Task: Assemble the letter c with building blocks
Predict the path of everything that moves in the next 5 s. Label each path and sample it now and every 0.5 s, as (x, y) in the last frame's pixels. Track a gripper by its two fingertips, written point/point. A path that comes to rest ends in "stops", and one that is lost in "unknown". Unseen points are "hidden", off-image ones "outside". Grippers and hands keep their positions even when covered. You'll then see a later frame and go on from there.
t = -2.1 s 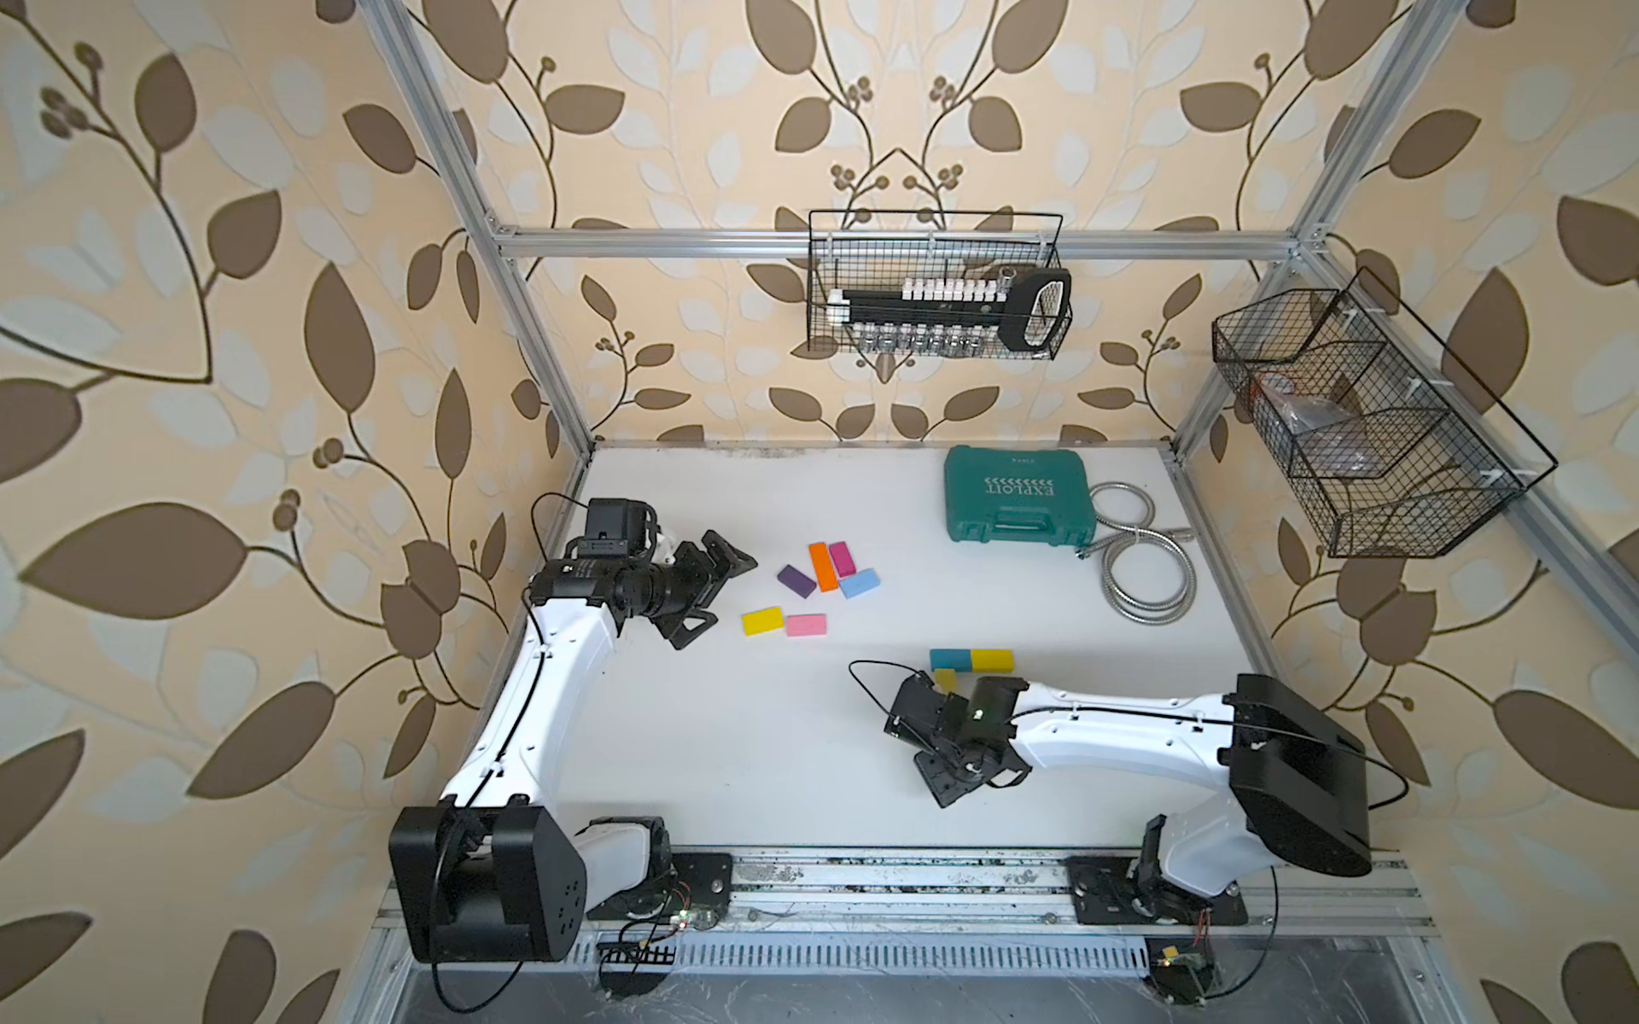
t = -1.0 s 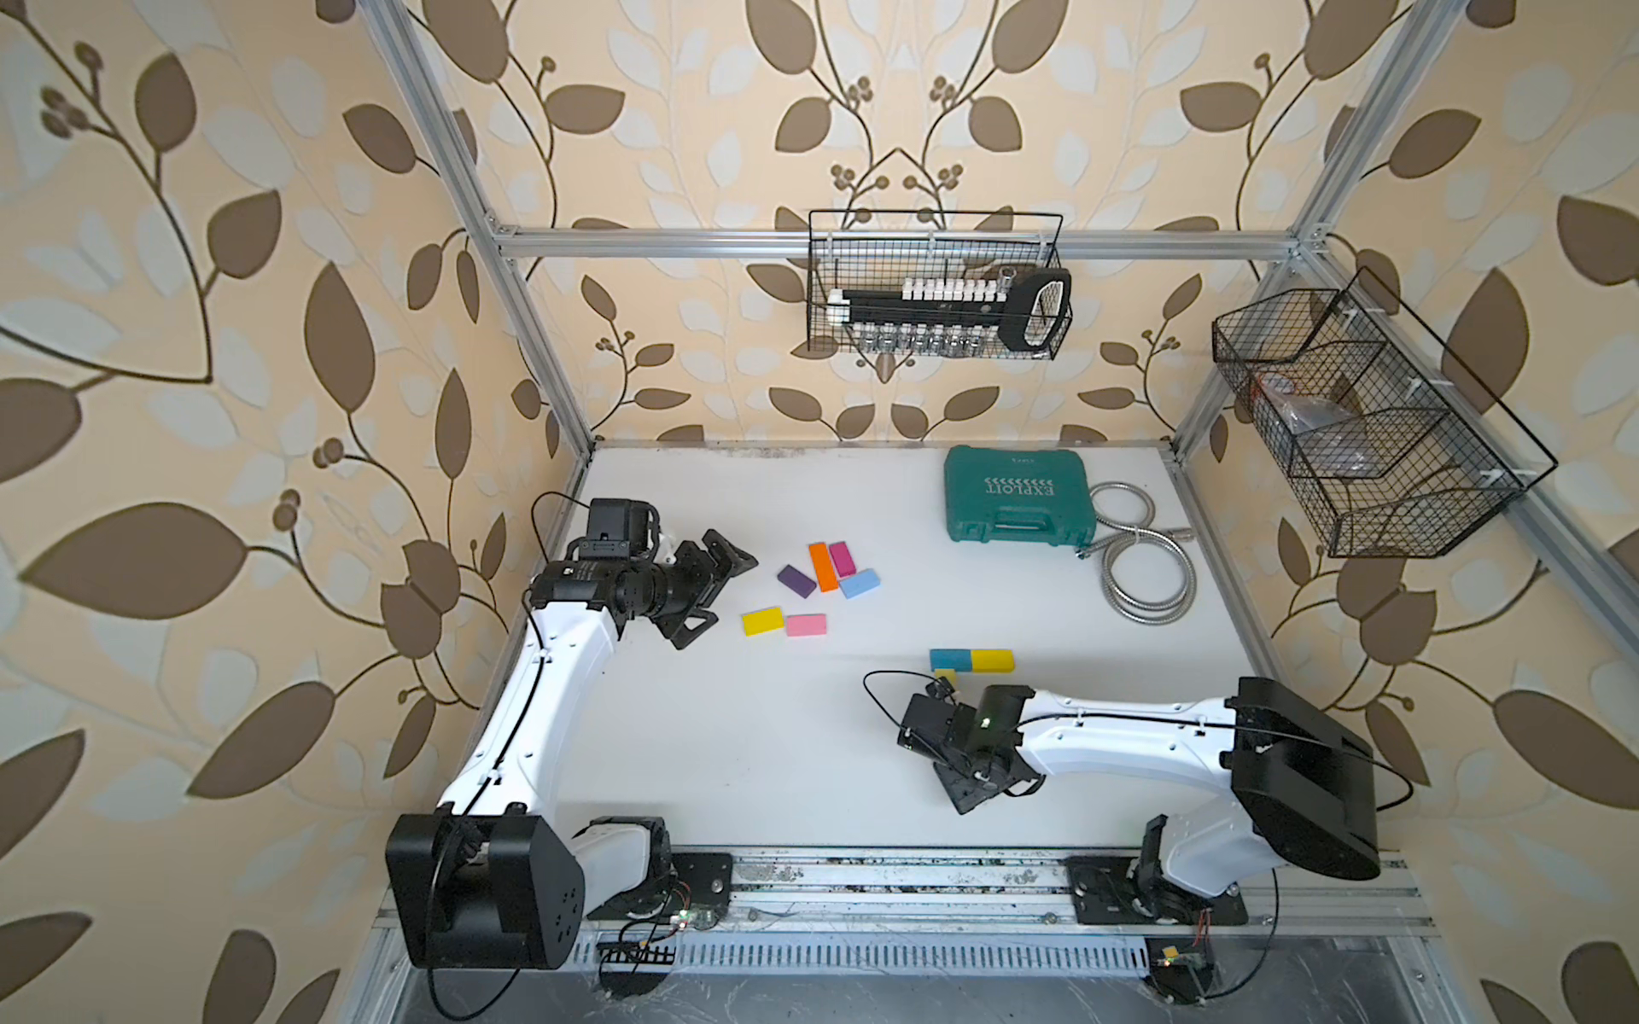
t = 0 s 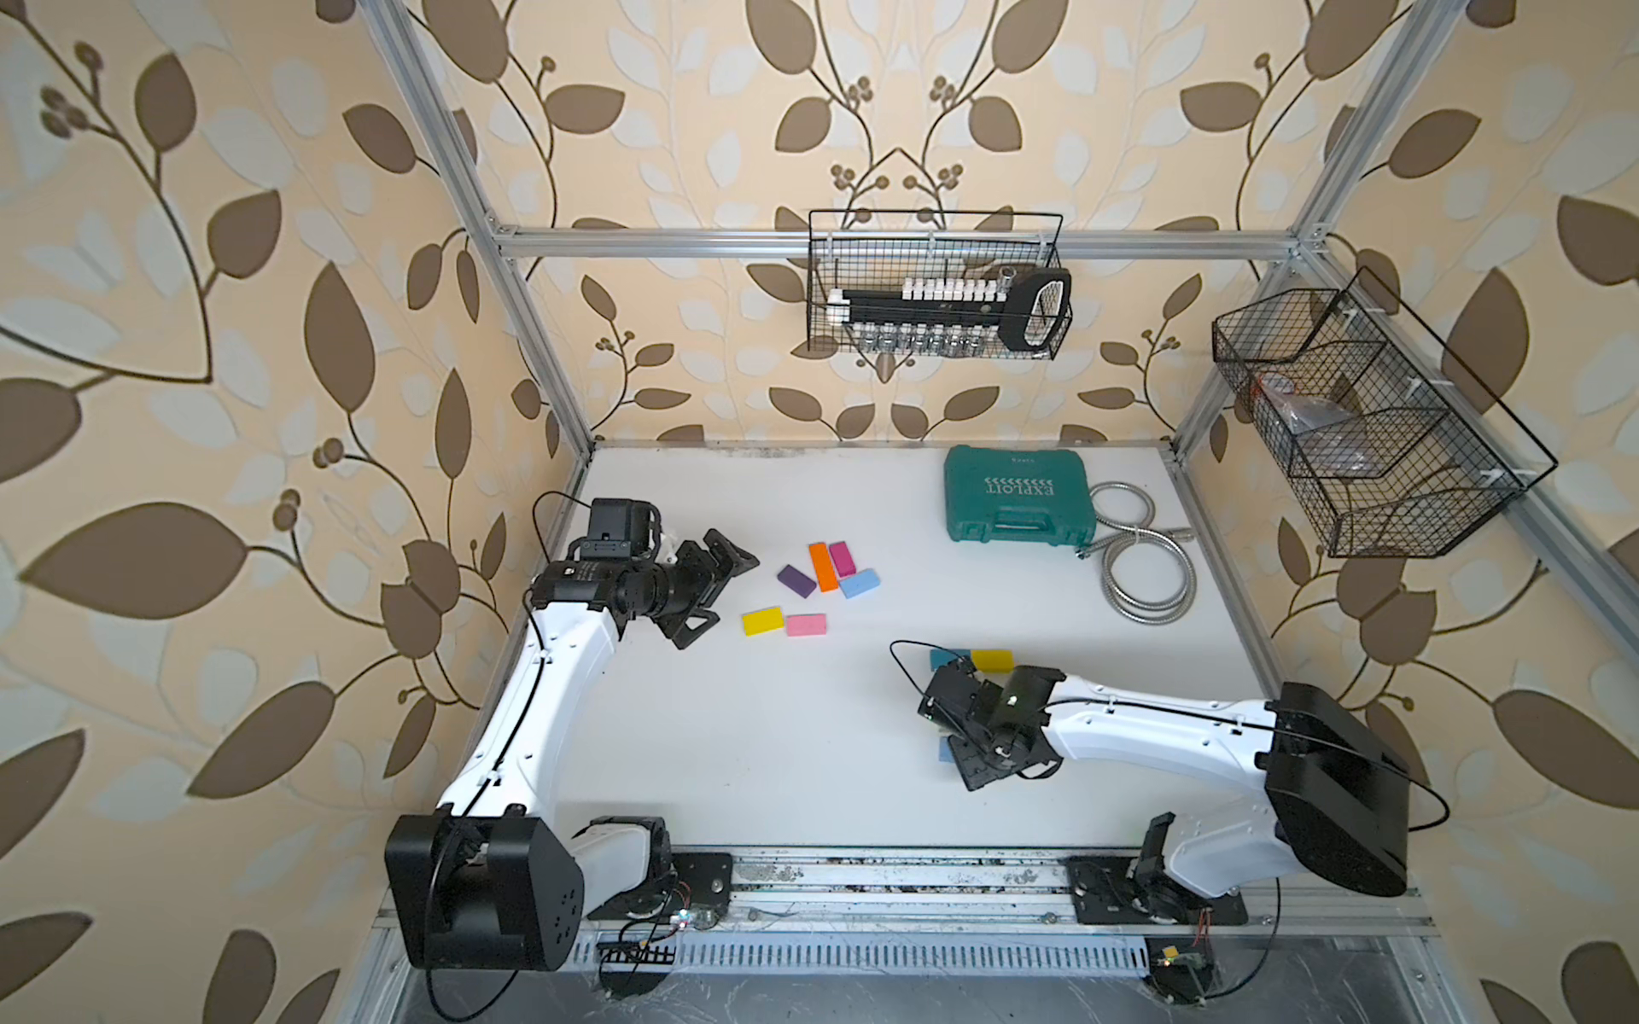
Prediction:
robot's right gripper: (969, 765)/(1011, 748) (941, 739)/(1000, 741) (935, 736)/(998, 745) (935, 745)/(989, 753) (945, 752)/(982, 757) (944, 752)/(981, 755) (944, 748)/(981, 751) stops

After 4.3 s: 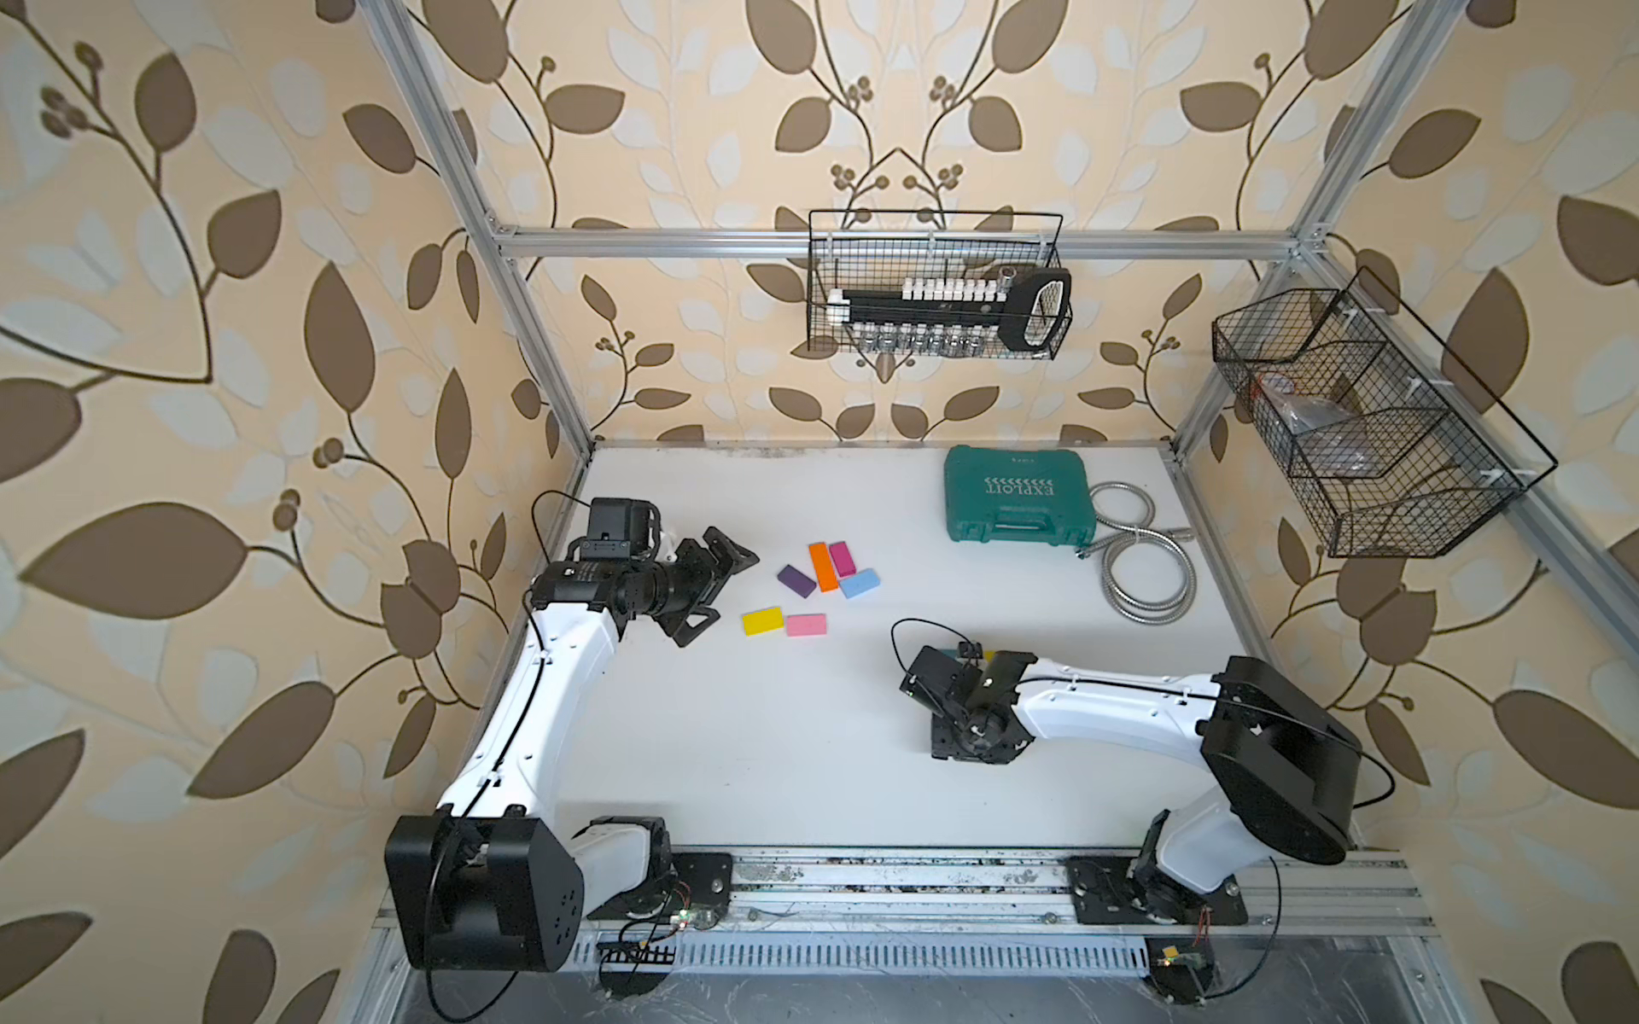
robot's right gripper: (944, 743)/(981, 746) (941, 742)/(988, 745) (925, 722)/(985, 725) (918, 689)/(975, 697) (909, 702)/(965, 707) (904, 702)/(959, 707) (902, 701)/(956, 706) (901, 701)/(954, 706) (900, 701)/(954, 706) (926, 713)/(981, 721) (942, 736)/(998, 746)

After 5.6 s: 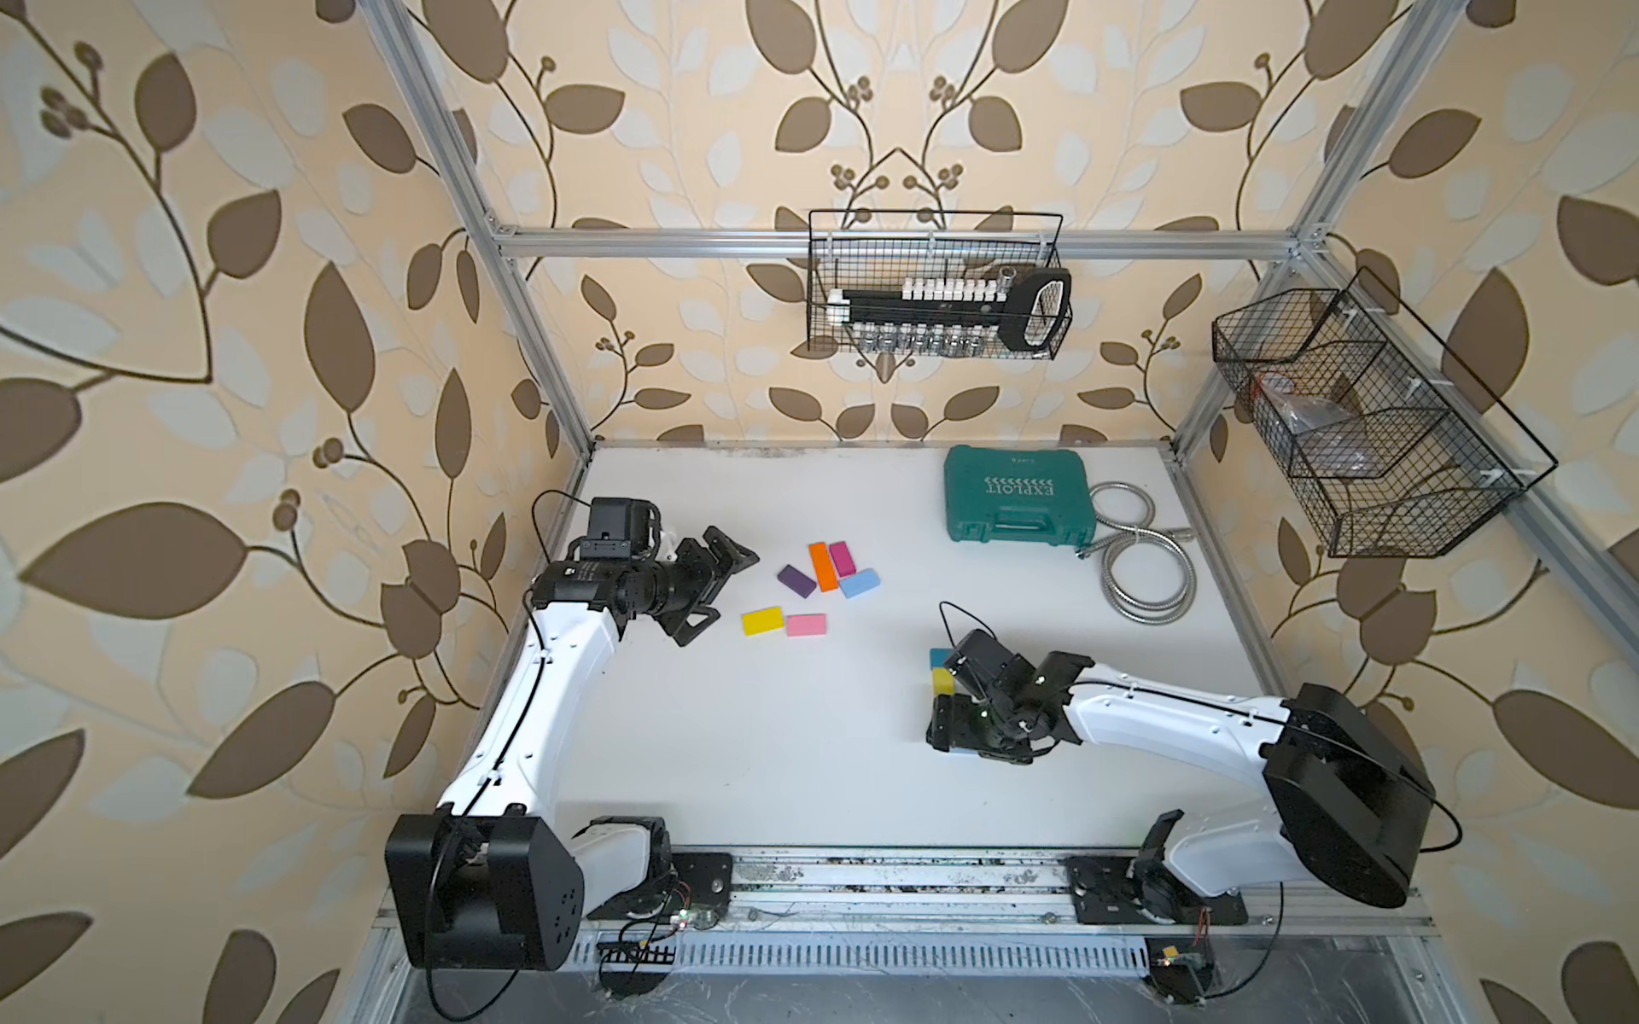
robot's left gripper: (719, 611)/(756, 558) (719, 611)/(756, 558) (719, 611)/(756, 558) (701, 617)/(745, 568) (664, 604)/(708, 555) (663, 597)/(703, 547) (669, 593)/(707, 541) (674, 602)/(711, 550) (711, 601)/(754, 553) (730, 627)/(776, 580) (730, 628)/(776, 581)
robot's right gripper: (931, 739)/(986, 749) (926, 738)/(982, 748) (927, 738)/(983, 748) (863, 628)/(920, 630) (789, 615)/(842, 612) (784, 631)/(836, 626) (789, 624)/(828, 621) (811, 623)/(844, 620) (915, 630)/(953, 630) (1020, 711)/(1057, 718) (1007, 732)/(1044, 736)

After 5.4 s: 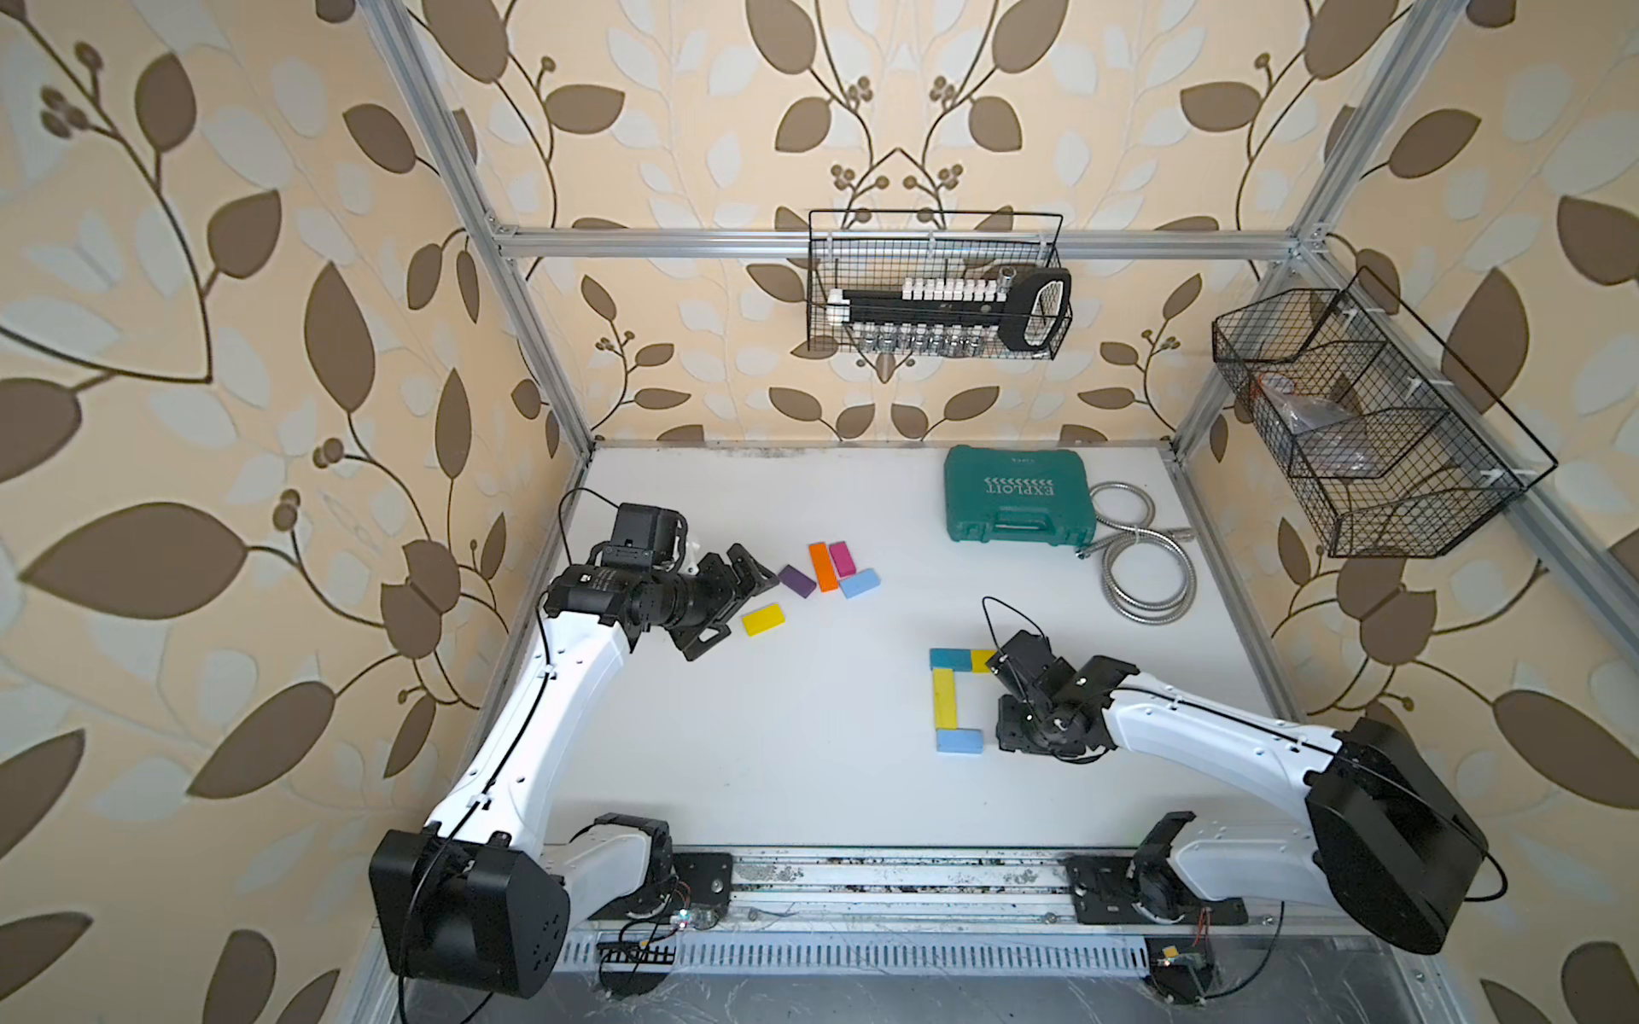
robot's right gripper: (1003, 733)/(1040, 737) (998, 733)/(1046, 738) (990, 734)/(1042, 743) (983, 733)/(1034, 745) (979, 733)/(1030, 746) (977, 733)/(1027, 746) (973, 758)/(1025, 766) (957, 769)/(1010, 776) (951, 761)/(1003, 768) stops

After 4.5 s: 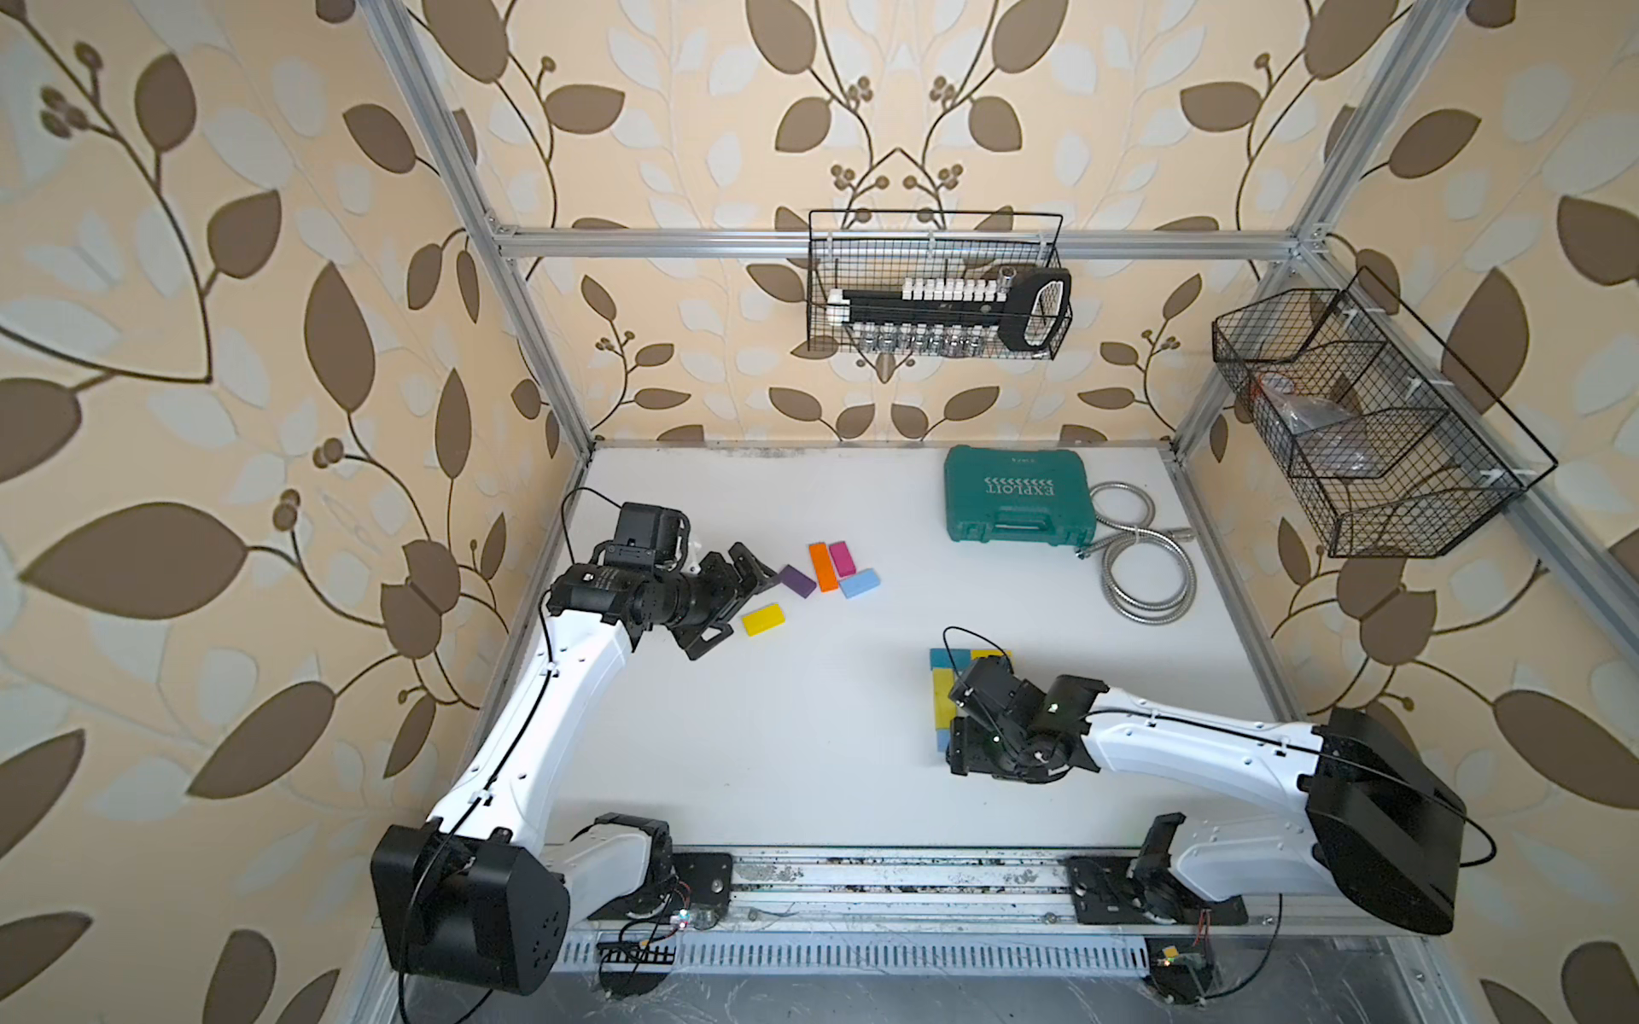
robot's left gripper: (733, 627)/(778, 580) (733, 627)/(778, 580) (733, 627)/(778, 580) (733, 627)/(778, 580) (733, 627)/(778, 579) (733, 627)/(778, 579) (733, 627)/(778, 579) (729, 628)/(775, 581) (704, 618)/(759, 584) (736, 630)/(790, 603) (733, 632)/(785, 612)
robot's right gripper: (951, 758)/(1004, 764) (951, 757)/(1004, 763) (982, 709)/(1034, 726) (984, 715)/(1038, 733) (978, 723)/(1031, 741) (971, 726)/(1024, 743) (970, 727)/(1023, 744) (969, 697)/(1022, 713) (910, 626)/(962, 632) stops

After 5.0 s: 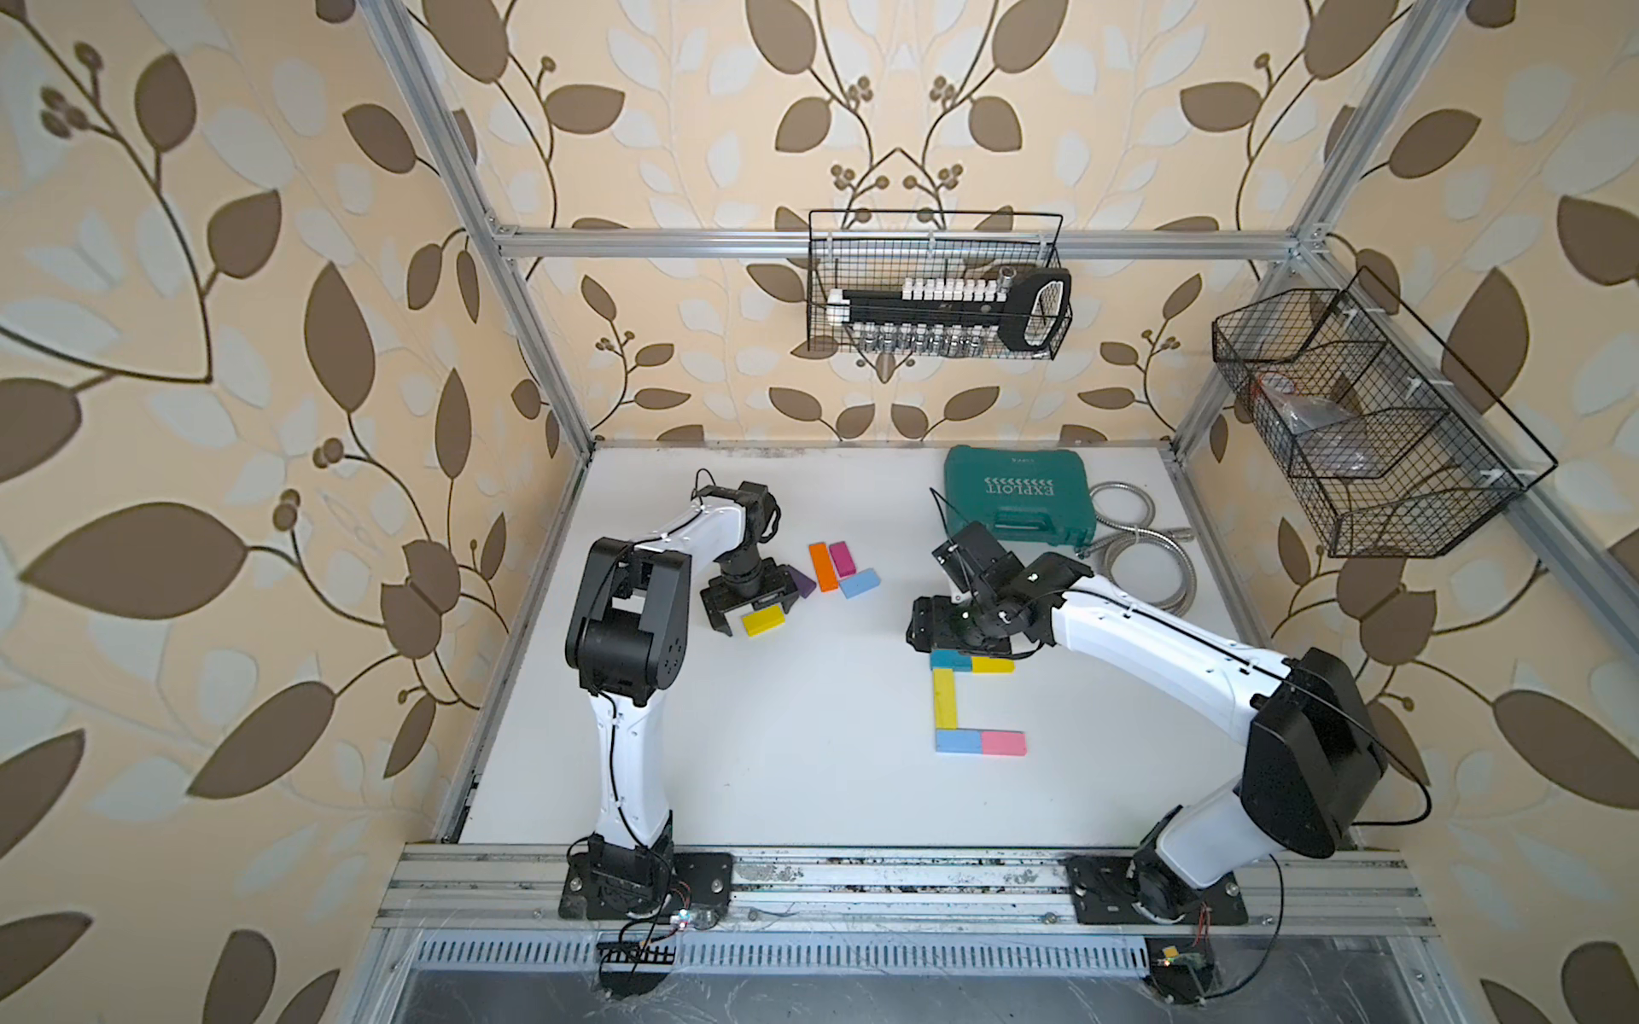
short yellow block: (761, 620) (758, 620) (804, 615) (837, 620) (842, 644) (869, 640) stops
robot's left gripper: (733, 632)/(785, 612) (743, 629)/(777, 616) (797, 610)/(833, 609) (820, 617)/(856, 619) (827, 646)/(863, 648) (855, 640)/(892, 641) (846, 650)/(883, 651) (841, 652)/(884, 653) (832, 639)/(893, 642) (766, 523)/(821, 502) (798, 559)/(838, 545)
robot's right gripper: (910, 638)/(963, 643) (915, 641)/(968, 646) (924, 656)/(977, 661) (925, 658)/(978, 663) (929, 663)/(982, 668) (949, 666)/(1003, 674) (951, 668)/(1005, 676) (951, 668)/(1005, 676) (951, 668)/(1005, 676) (953, 658)/(1005, 668) (954, 653)/(1007, 664)

